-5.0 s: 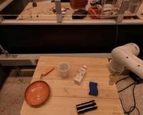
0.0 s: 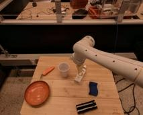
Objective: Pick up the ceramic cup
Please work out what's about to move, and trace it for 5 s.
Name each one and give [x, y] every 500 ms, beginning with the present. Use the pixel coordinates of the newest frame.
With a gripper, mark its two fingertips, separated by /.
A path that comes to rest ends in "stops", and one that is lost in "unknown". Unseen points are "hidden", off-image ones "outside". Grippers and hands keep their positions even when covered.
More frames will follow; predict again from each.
robot's right gripper: [79, 71]/[69, 59] [78, 72]/[67, 60] [76, 72]/[65, 62] [76, 73]/[65, 64] [75, 75]/[64, 66] [76, 75]/[65, 66] [76, 75]/[65, 66] [76, 75]/[65, 67] [76, 76]/[65, 67] stops

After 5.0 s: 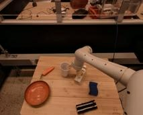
translucent plastic cup: [65, 69] [65, 69] [66, 69] [66, 69] [66, 69] [66, 69] [66, 69] [67, 69] [67, 69] [67, 69] [69, 70]
robot's right gripper: [77, 76]/[66, 67] [78, 75]/[67, 67] [78, 75]/[67, 67] [79, 75]/[68, 66] [79, 75]/[68, 66] [79, 75]/[68, 66] [80, 74]/[69, 66] [80, 74]/[69, 66] [80, 74]/[69, 65] [81, 74]/[70, 65] [76, 72]/[69, 67]

